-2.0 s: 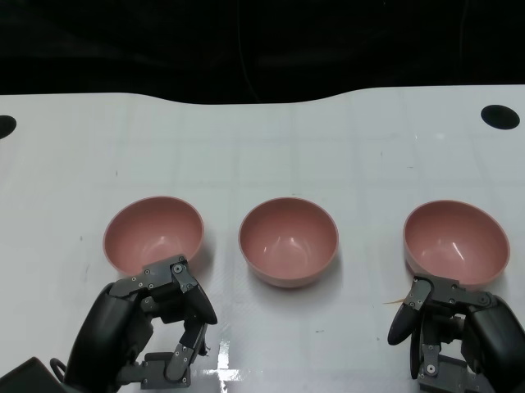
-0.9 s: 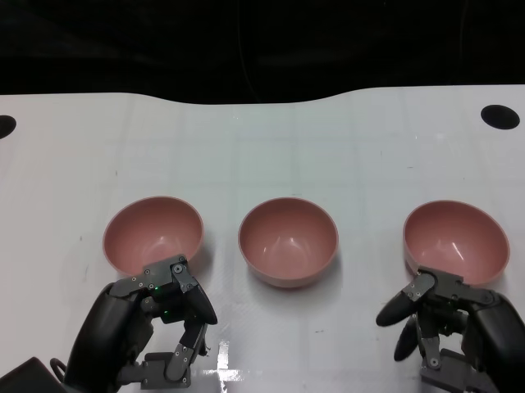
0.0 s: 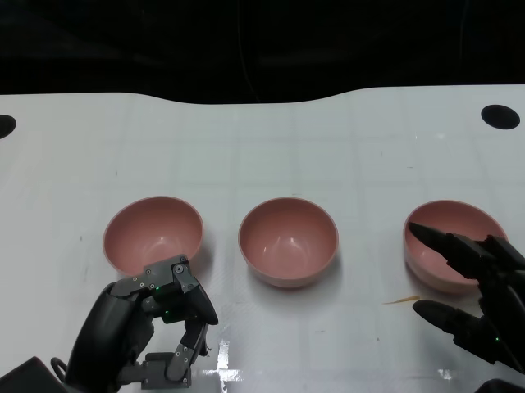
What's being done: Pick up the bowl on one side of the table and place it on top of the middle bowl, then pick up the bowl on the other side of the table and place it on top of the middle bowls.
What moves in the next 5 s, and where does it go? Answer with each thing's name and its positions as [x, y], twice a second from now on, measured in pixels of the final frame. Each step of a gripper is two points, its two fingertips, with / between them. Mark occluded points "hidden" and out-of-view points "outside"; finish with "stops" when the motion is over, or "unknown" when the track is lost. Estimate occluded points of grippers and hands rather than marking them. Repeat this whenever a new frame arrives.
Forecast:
pink bowl: [455, 245] [455, 245] [456, 245] [451, 233] [418, 181] [333, 190] [294, 217] [287, 228] stops
left gripper: [204, 321]/[217, 323] [207, 322]/[219, 324] [206, 318]/[218, 320] [205, 316]/[217, 319] [204, 318]/[217, 321] [205, 320]/[218, 322] [209, 323]/[222, 325] [213, 325]/[226, 328] [214, 326]/[228, 328] [216, 316]/[230, 316] [221, 304]/[228, 267]
right gripper: [413, 305]/[408, 223] [425, 301]/[420, 215] [428, 304]/[422, 247] [415, 281]/[416, 251] [384, 231]/[389, 201] [322, 244]/[319, 211] [293, 269]/[282, 235] [284, 280]/[263, 246] [283, 275]/[256, 222] [329, 285]/[300, 242] [379, 304]/[342, 287]

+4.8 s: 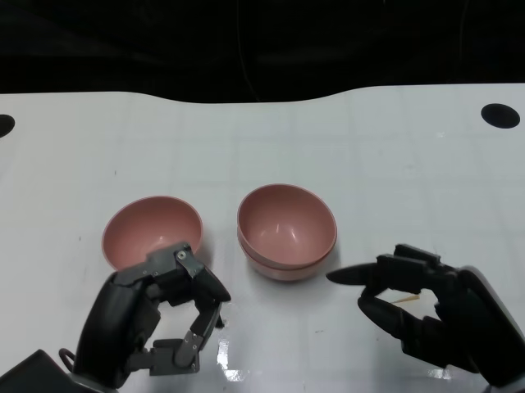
pink bowl: [153, 240] [153, 240] [153, 240] [153, 240] [149, 241] [159, 207] [226, 162] [279, 169] [285, 205] [289, 230] [289, 230]
left gripper: [216, 303]/[230, 299] [228, 305]/[226, 220] [191, 298]/[204, 212] [160, 296]/[185, 221] [160, 290]/[175, 250] [179, 256]/[185, 221] [237, 219]/[244, 182] [274, 226]/[289, 192] [272, 255]/[292, 223] [274, 256]/[320, 202] [261, 248]/[299, 155]
right gripper: [358, 301]/[326, 276] [409, 308]/[367, 304] [420, 311]/[380, 316] [426, 311]/[389, 328] [423, 308]/[387, 330] [421, 308]/[384, 331] stops

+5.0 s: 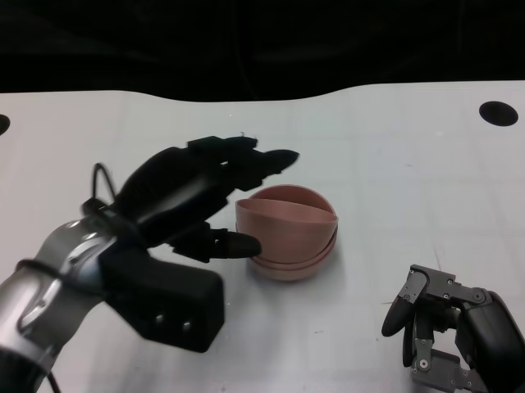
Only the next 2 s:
left gripper: [261, 248]/[299, 155] [240, 259]/[260, 203] [221, 271]/[226, 246] [209, 286]/[214, 270] [197, 301]/[202, 293]

